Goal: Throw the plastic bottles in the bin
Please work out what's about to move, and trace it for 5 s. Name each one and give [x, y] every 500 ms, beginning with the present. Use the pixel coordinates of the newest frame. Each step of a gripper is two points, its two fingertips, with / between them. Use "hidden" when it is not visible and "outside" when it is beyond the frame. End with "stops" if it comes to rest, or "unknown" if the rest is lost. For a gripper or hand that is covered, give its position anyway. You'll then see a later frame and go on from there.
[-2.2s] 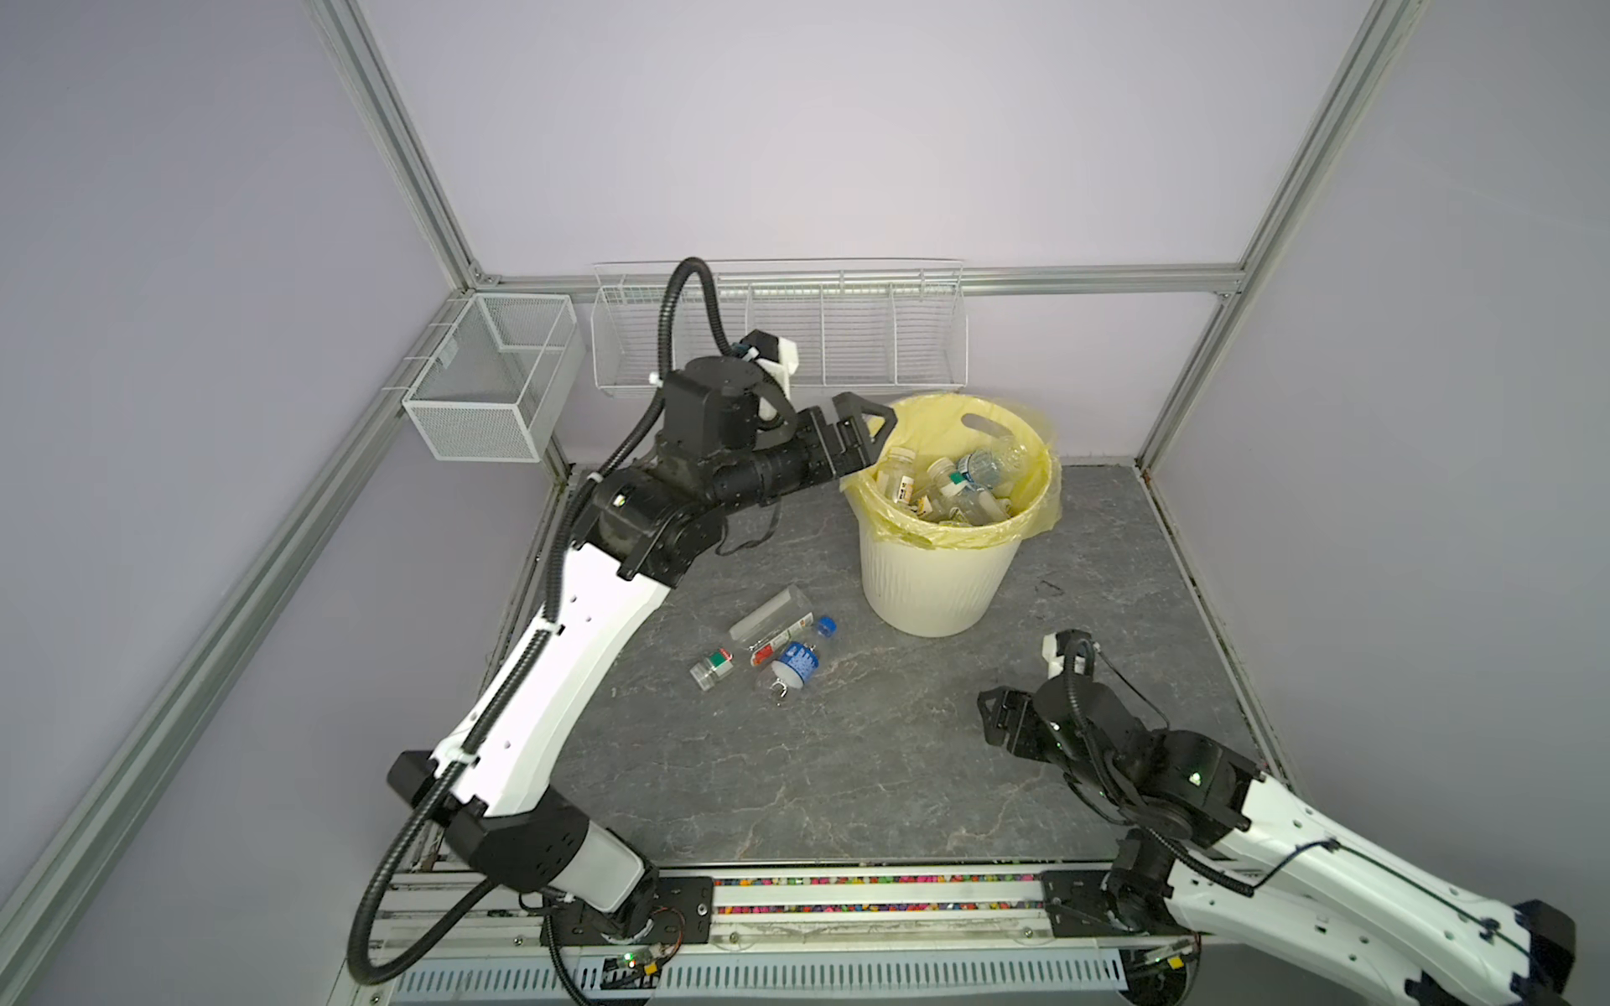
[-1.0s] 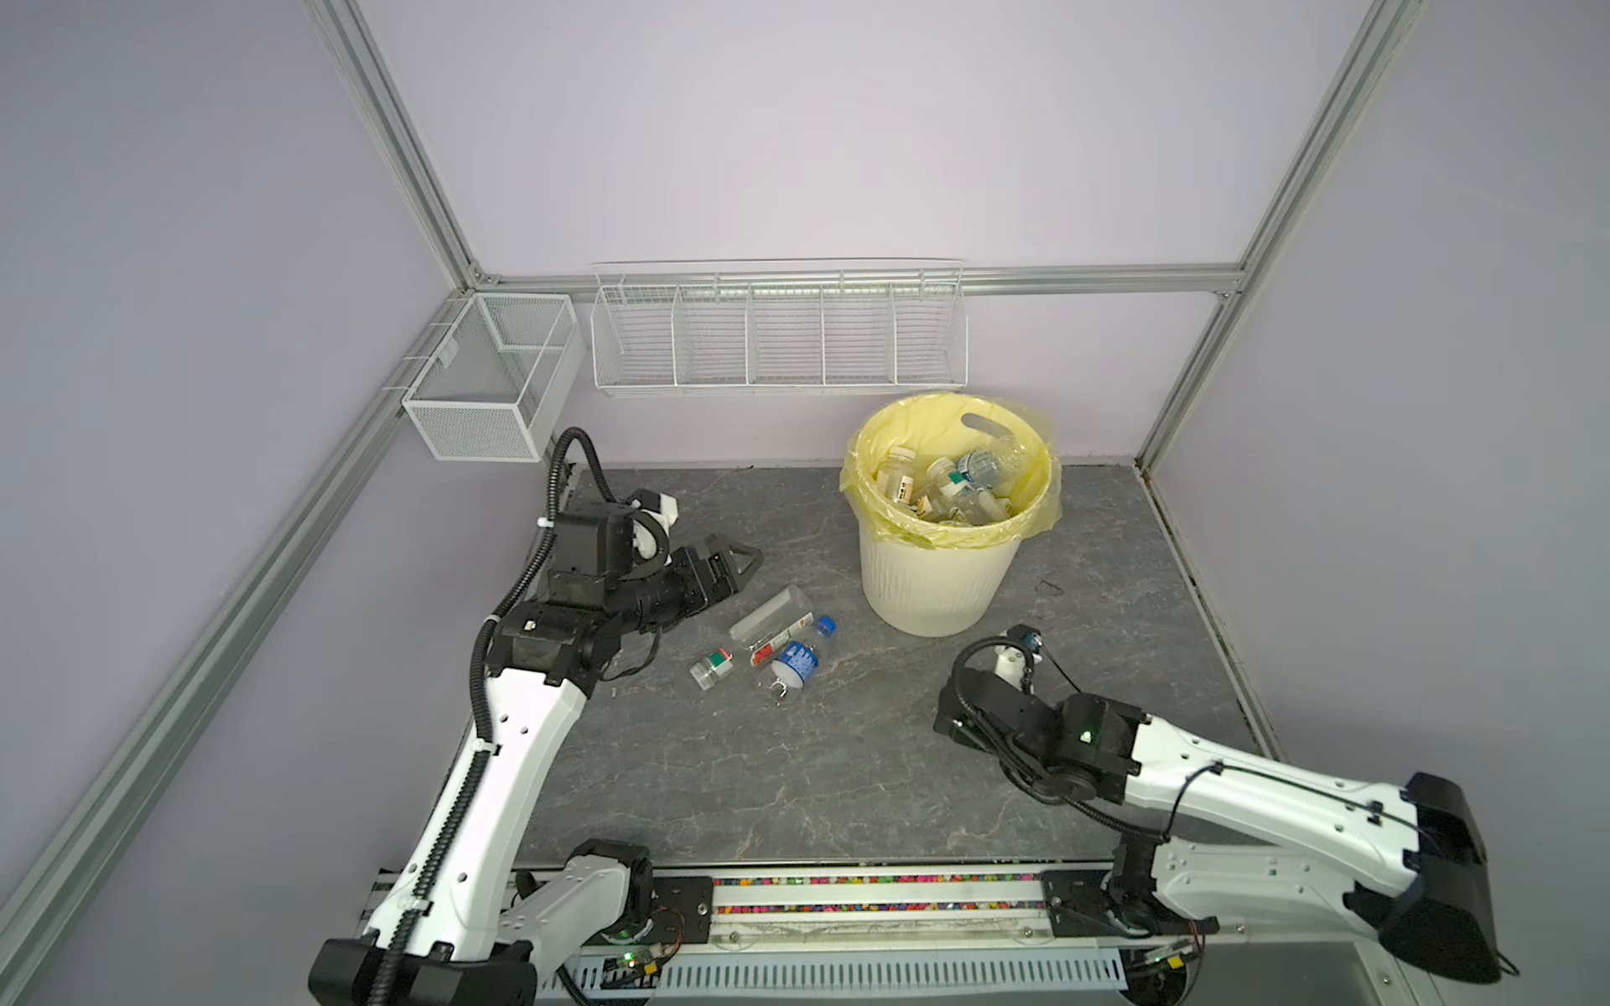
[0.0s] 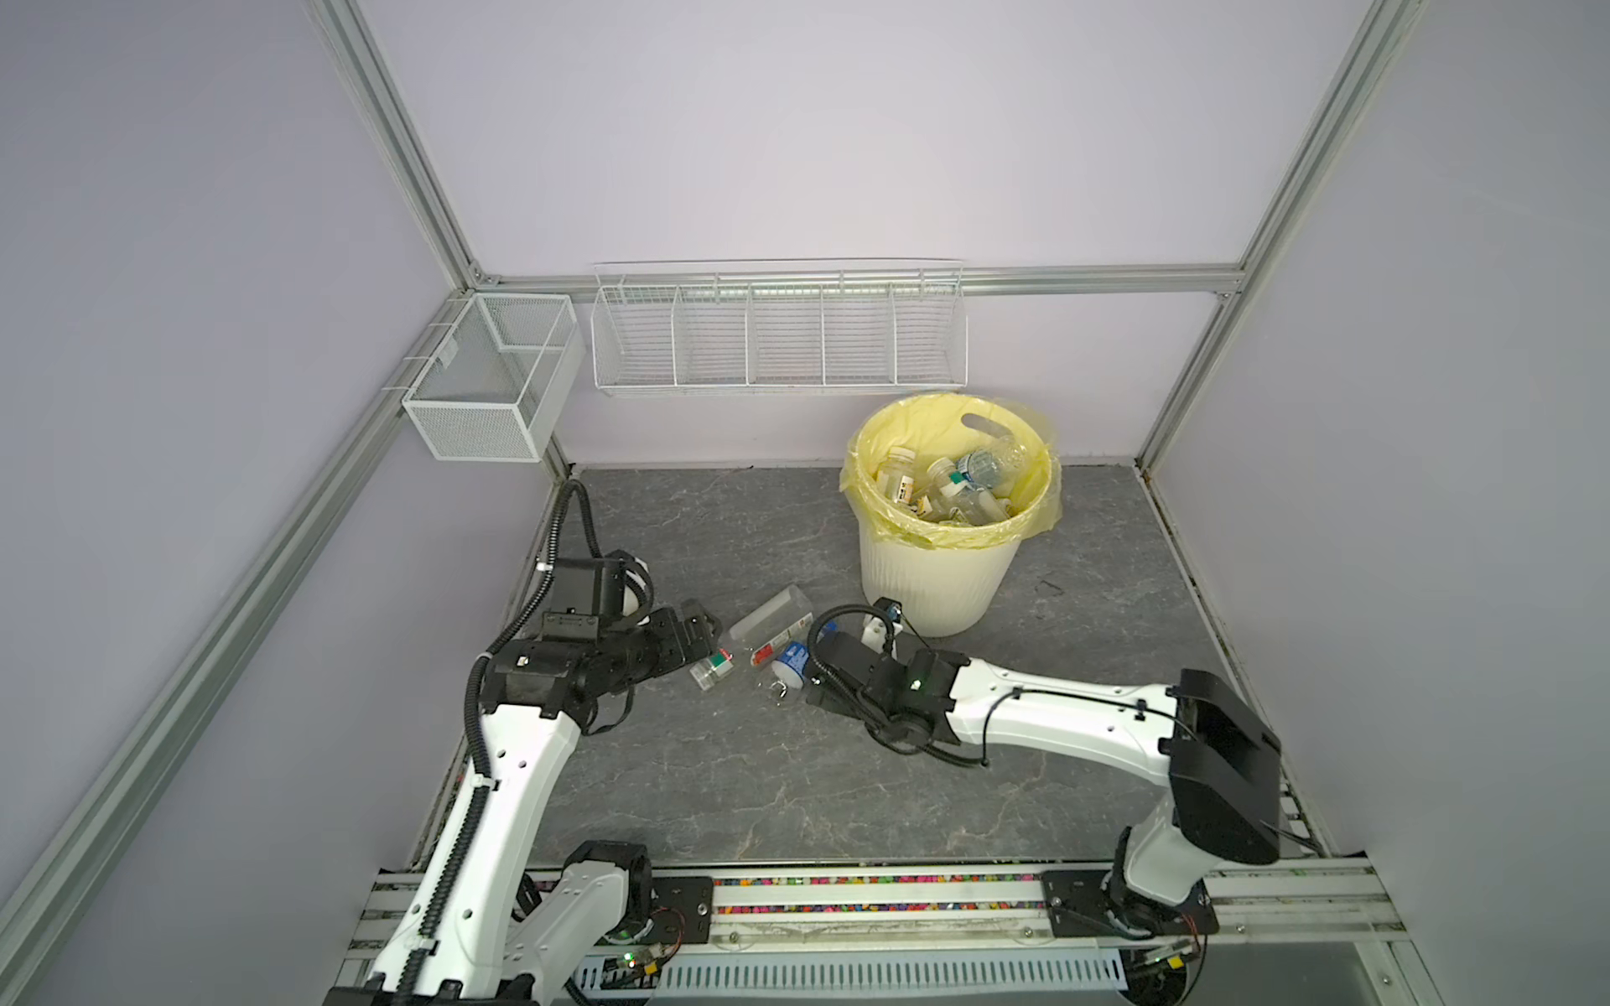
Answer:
blue-label plastic bottle: [800, 656] [800, 656] [800, 656] [801, 656] [805, 656] [805, 655] [806, 657] [808, 659] [824, 665] [854, 666] [900, 651]
right gripper: [810, 659]/[805, 692] [797, 655]/[798, 689] [783, 652]/[791, 686] [771, 650]/[786, 685] [768, 655]/[794, 687] [774, 661]/[802, 690] [779, 670]/[810, 692] [782, 679]/[815, 694] [802, 689]/[838, 695] [838, 695]/[875, 692] [881, 687]/[925, 687]

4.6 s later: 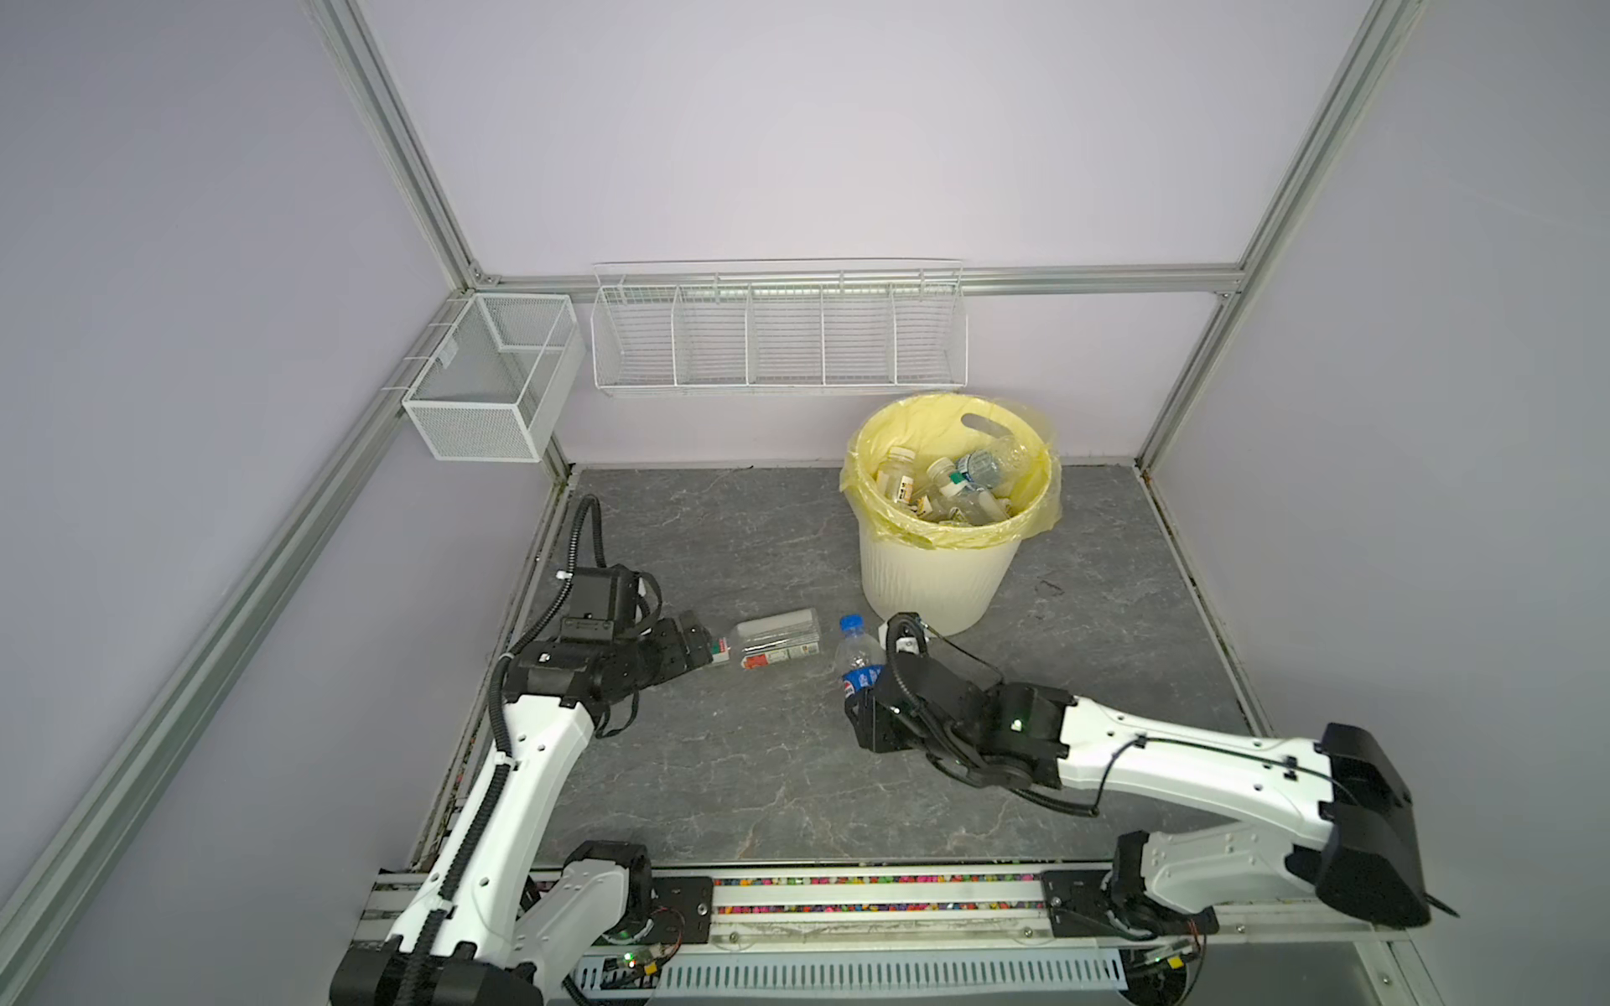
blue-label plastic bottle: [860, 666] [911, 647] [1001, 624] [1056, 629] [1067, 558] [958, 480] [892, 473] stops
clear square bottle with green neck band: [772, 639] [767, 650] [760, 654] [755, 661] stops
left gripper: [702, 621]/[717, 649] [700, 621]/[713, 651] [697, 621]/[709, 651] [697, 621]/[709, 651] [697, 621]/[709, 651] [697, 621]/[709, 651] [698, 621]/[711, 651] [709, 623]/[722, 652] [724, 626]/[740, 654] [744, 634]/[755, 666] [760, 641]/[767, 679]
right gripper: [845, 697]/[883, 692] [890, 684]/[935, 686] [971, 661]/[1024, 672] [1024, 661]/[1079, 679] [1029, 594]/[1089, 611] [962, 470]/[997, 497] [992, 493]/[1011, 540] [1054, 585]/[1073, 644] [1084, 677]/[1104, 739] [1091, 703]/[1112, 765] [1084, 707]/[1104, 767]

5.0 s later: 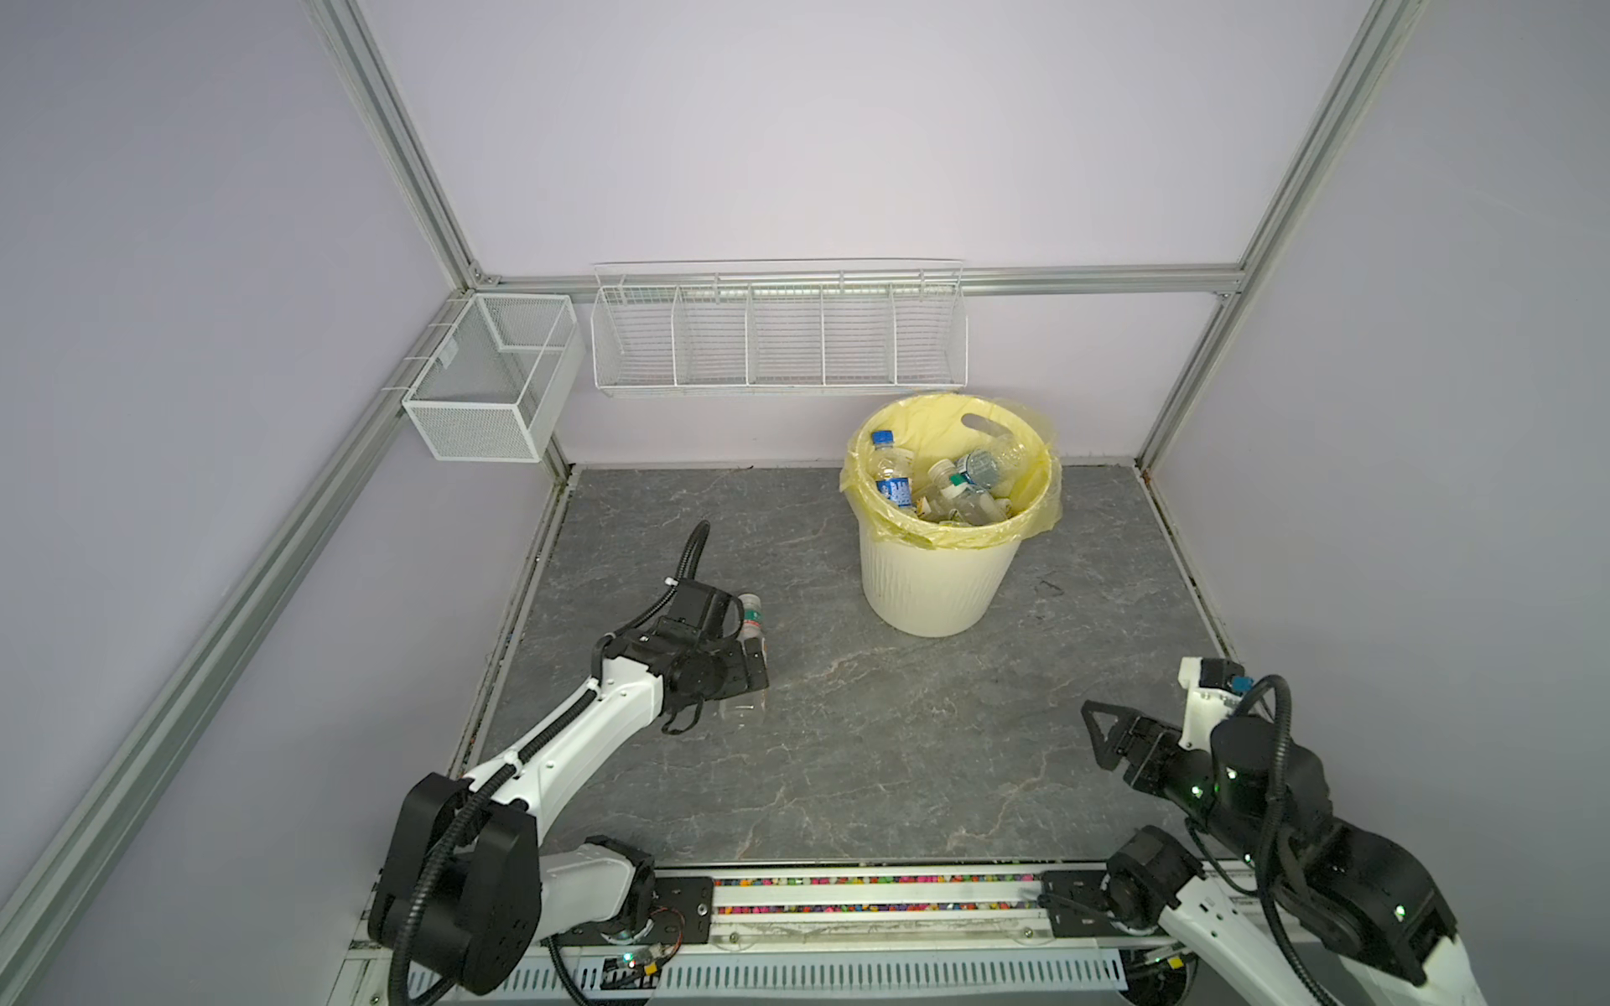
clear square bottle with green neck band: [745, 664] [752, 654] [759, 644] [765, 631] [769, 604] [778, 552] [792, 499] [798, 511] [869, 496] [936, 484] [935, 491]
left gripper: [760, 641]/[767, 679] [765, 641]/[775, 675] [771, 641]/[782, 670] [775, 637]/[788, 661] [777, 615]/[790, 634] [788, 564]/[801, 584] [801, 512]/[814, 531] [806, 523]/[821, 542] [877, 466]/[894, 492] [934, 399]/[956, 432] [848, 441]/[870, 474]
right gripper: [1084, 707]/[1104, 767] [1085, 709]/[1104, 768] [1086, 710]/[1104, 769] [1083, 710]/[1100, 767] [1063, 703]/[1078, 754] [1062, 702]/[1077, 755] [1064, 704]/[1079, 757] [1064, 704]/[1079, 757] [1066, 708]/[1083, 760] [1072, 712]/[1089, 765] [1067, 688]/[1074, 737]

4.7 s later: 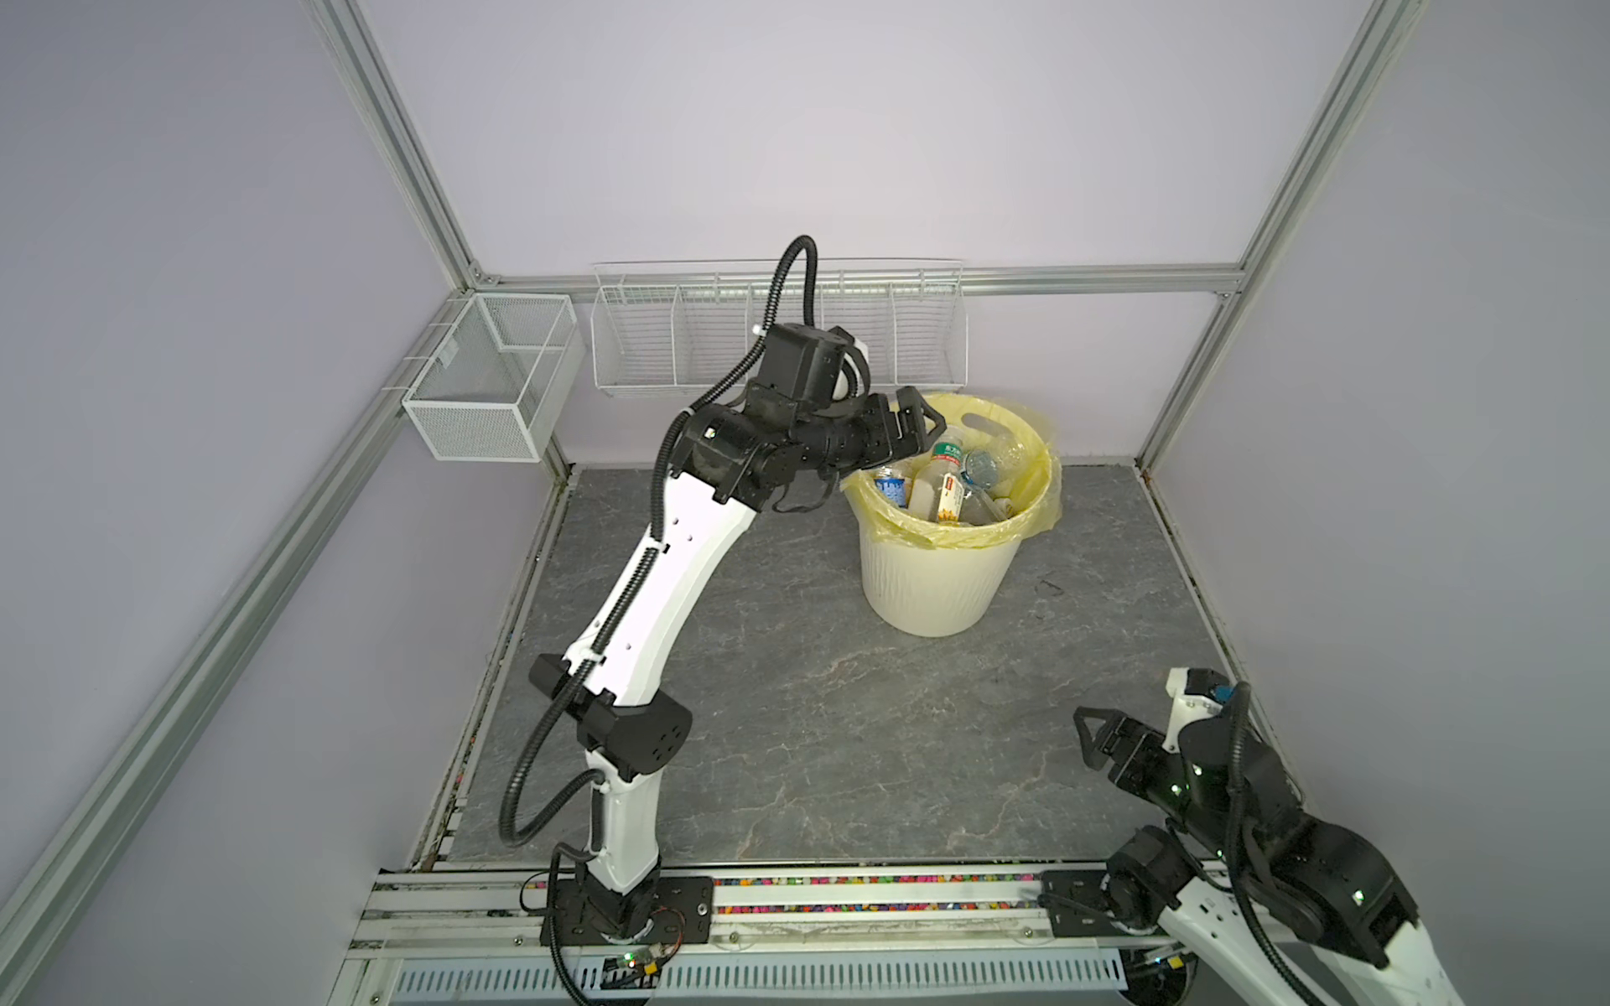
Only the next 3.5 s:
left gripper: [921, 395]/[946, 428] [800, 472]/[820, 504] [679, 548]/[694, 581] [662, 573]/[677, 616] [574, 611]/[674, 601] [584, 615]/[676, 599] stops
right gripper: [1077, 712]/[1092, 765] [1060, 673]/[1063, 719] [1044, 634]/[1034, 674] [1072, 621]/[1062, 659] [1082, 609]/[1079, 644] [1071, 607]/[1067, 640] [1062, 604]/[1058, 638] [1054, 601]/[1051, 636]

